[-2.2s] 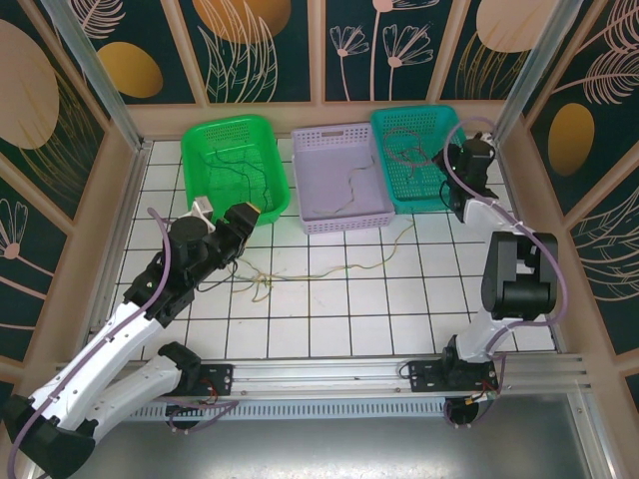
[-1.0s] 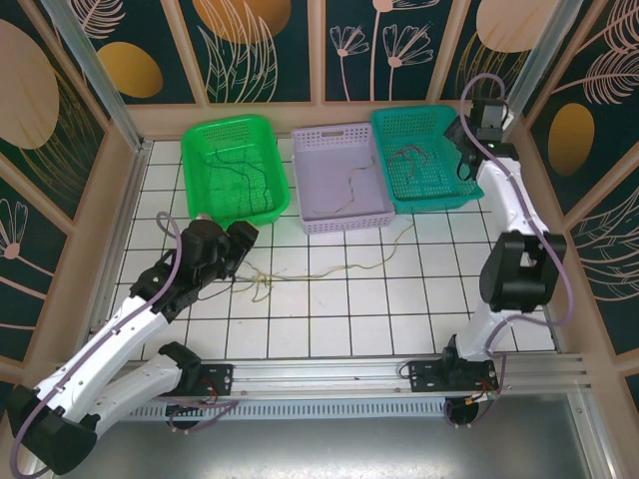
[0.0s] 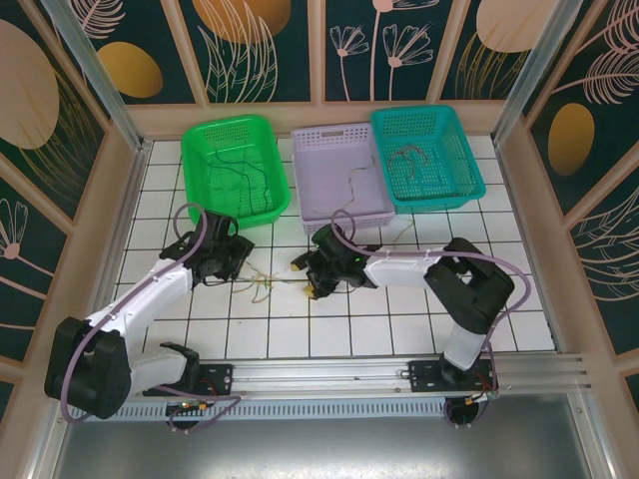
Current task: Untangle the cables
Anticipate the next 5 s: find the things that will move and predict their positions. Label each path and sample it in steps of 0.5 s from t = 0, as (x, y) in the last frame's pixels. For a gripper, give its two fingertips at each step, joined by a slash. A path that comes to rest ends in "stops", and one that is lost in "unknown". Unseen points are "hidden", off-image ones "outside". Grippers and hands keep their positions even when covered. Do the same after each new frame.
long yellow-green cable: (339, 267) (340, 269) (342, 264) (354, 249) (357, 238) (404, 239) (415, 239) (391, 242) (399, 213) (406, 183) (400, 168)
short yellow-green cable: (254, 279) (257, 279) (260, 269) (270, 238) (271, 221) (245, 184) (233, 176) (246, 180) (249, 218) (252, 256) (259, 267)
robot's left gripper: (242, 263)/(249, 250) (243, 275)/(251, 265) (249, 262)/(249, 262) (263, 225)/(263, 225) (258, 203)/(258, 202) (230, 175)/(230, 175) (210, 166)/(210, 166) (228, 171)/(228, 171) (233, 233)/(233, 233) (239, 263)/(239, 263) (236, 262)/(249, 249)
robot's right gripper: (295, 269)/(305, 287) (300, 276)/(301, 280) (301, 272)/(301, 272) (298, 258)/(299, 259) (305, 241)/(305, 241) (350, 246)/(351, 246) (369, 256)/(369, 257) (354, 262)/(354, 263) (354, 235)/(355, 236) (369, 210)/(369, 210) (360, 209)/(361, 209)

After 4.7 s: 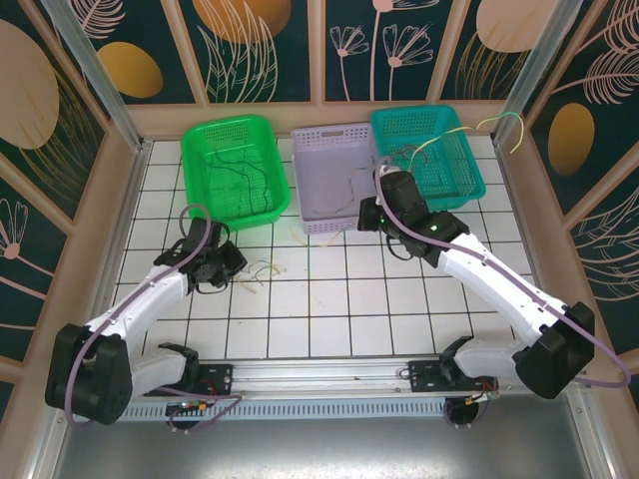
long yellow-green cable: (409, 172) (391, 167) (371, 162) (364, 152) (363, 145) (354, 152) (334, 183) (332, 189) stops
robot's left gripper: (240, 264)/(242, 263) (234, 230)/(248, 216) (285, 138)/(299, 132) (290, 180)/(303, 176) (298, 215)/(315, 217) (316, 221)/(317, 221) (310, 221)/(311, 221) (305, 228)/(306, 228) (299, 232)/(299, 232) stops
robot's right gripper: (366, 206)/(366, 206) (357, 211)/(357, 211) (328, 222)/(329, 222) (326, 203)/(326, 203) (323, 199)/(323, 199) (317, 197)/(318, 197) (351, 138)/(366, 155) (432, 139)/(416, 172) (425, 148)/(407, 175) (427, 139)/(416, 155) (424, 135)/(406, 163)

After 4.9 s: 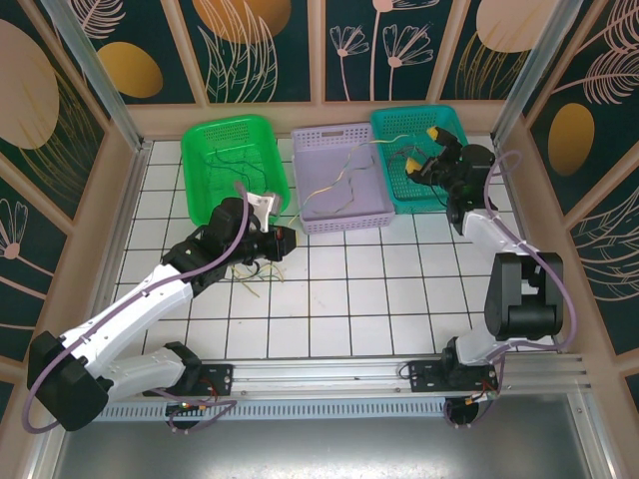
long yellow-green cable: (329, 189) (329, 191) (319, 192) (318, 192) (321, 196) (327, 195) (335, 193) (338, 182) (323, 154) (318, 161) (326, 153)
robot's left gripper: (296, 236)/(297, 236) (298, 236)/(298, 236) (293, 238)/(293, 238) (292, 239)/(293, 239) (291, 239)/(292, 239) (283, 240)/(284, 240) (284, 240)/(285, 240) (300, 219)/(301, 219) (309, 180)/(310, 180) (310, 183)/(310, 183) (308, 195)/(309, 195)
robot's right gripper: (428, 132)/(410, 157) (414, 135)/(394, 165) (412, 126)/(395, 152) (392, 122)/(378, 147) (395, 133)/(385, 149) (403, 145)/(402, 146) (416, 122)/(416, 123) (427, 117)/(435, 141) (394, 145)/(400, 177) (362, 129)/(363, 146) (354, 124)/(354, 125)

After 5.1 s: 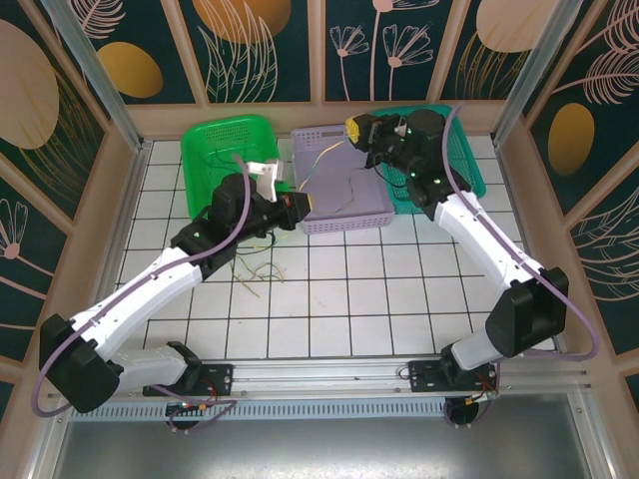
long yellow-green cable: (327, 151) (321, 146) (357, 101) (365, 94) (357, 119) (348, 155) (340, 184) stops
robot's left gripper: (310, 197)/(310, 197) (327, 183)/(338, 183) (285, 172)/(306, 170) (266, 195)/(280, 189) (271, 180)/(281, 173) (266, 188)/(274, 181) (268, 190)/(277, 183) (265, 198)/(274, 190) (251, 213)/(261, 203) (234, 259)/(246, 245) (234, 267)/(242, 253)
robot's right gripper: (349, 121)/(349, 122) (331, 120)/(331, 121) (367, 72)/(367, 73) (356, 73)/(356, 73) (350, 81)/(351, 81) (311, 157)/(312, 157) (307, 182)/(307, 182) (305, 188)/(310, 190) (308, 175)/(321, 181) (315, 176)/(330, 179) (278, 275)/(293, 267)

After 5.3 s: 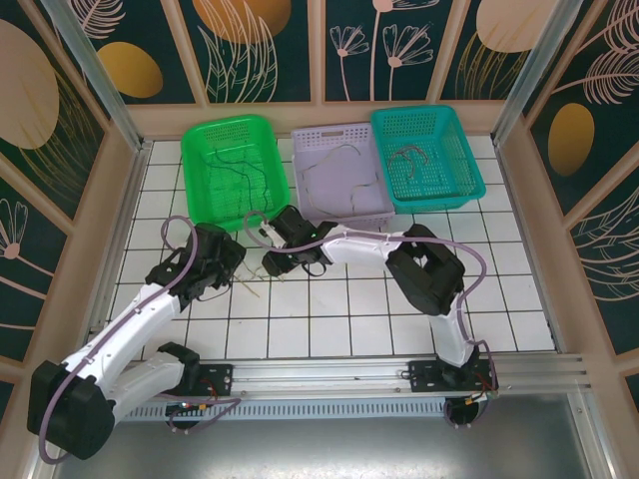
short yellow-green cable: (256, 272) (255, 272) (254, 270) (255, 264) (260, 259) (265, 254) (270, 247) (276, 239) (279, 210) (299, 202) (302, 205)
robot's left gripper: (231, 265)/(239, 252) (229, 264)/(238, 250) (235, 253)/(246, 238) (244, 249)/(248, 245) (244, 251)/(255, 239) (251, 241)/(251, 241) (272, 223)/(272, 223) (273, 215)/(273, 215) (274, 180)/(274, 180) (301, 182)/(301, 182) (305, 184)/(305, 184)
robot's right gripper: (270, 265)/(280, 258) (274, 270)/(276, 268) (271, 260)/(271, 259) (275, 259)/(275, 259) (275, 249)/(275, 249) (274, 250)/(275, 250) (282, 269)/(282, 269) (279, 272)/(279, 272) (295, 227)/(299, 230) (314, 177)/(318, 182) (298, 167)/(302, 171)

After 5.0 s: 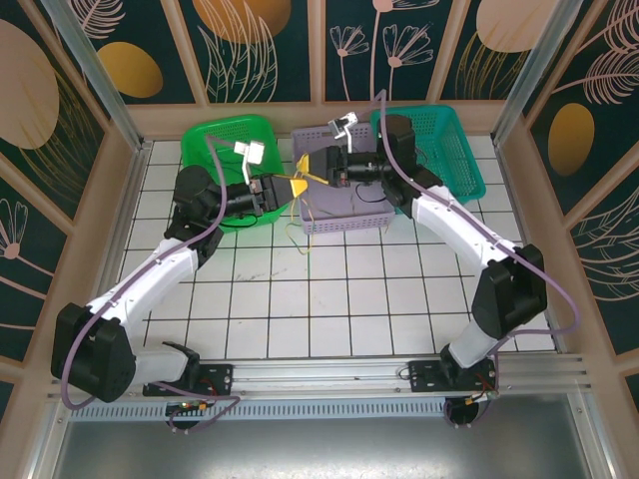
short yellow-green cable: (302, 205) (305, 205) (310, 208) (324, 222) (323, 229) (321, 231) (320, 230) (308, 222) (295, 211) (293, 209) (315, 193)
robot's left gripper: (305, 184)/(305, 184) (304, 179)/(304, 179) (300, 185)/(301, 185) (284, 208)/(295, 209) (295, 242)/(308, 248) (294, 243)/(306, 253) (303, 241)/(312, 248) (277, 165)/(277, 165) (252, 103)/(252, 103) (259, 105)/(259, 105) (250, 92)/(269, 82)
robot's right gripper: (298, 167)/(302, 171) (310, 176)/(310, 176) (334, 190)/(334, 190) (341, 209)/(341, 209) (336, 220)/(336, 220) (334, 222)/(334, 222) (331, 224)/(331, 224) (336, 244)/(337, 244) (312, 261)/(312, 261) (304, 260)/(304, 260) (331, 204)/(331, 204)

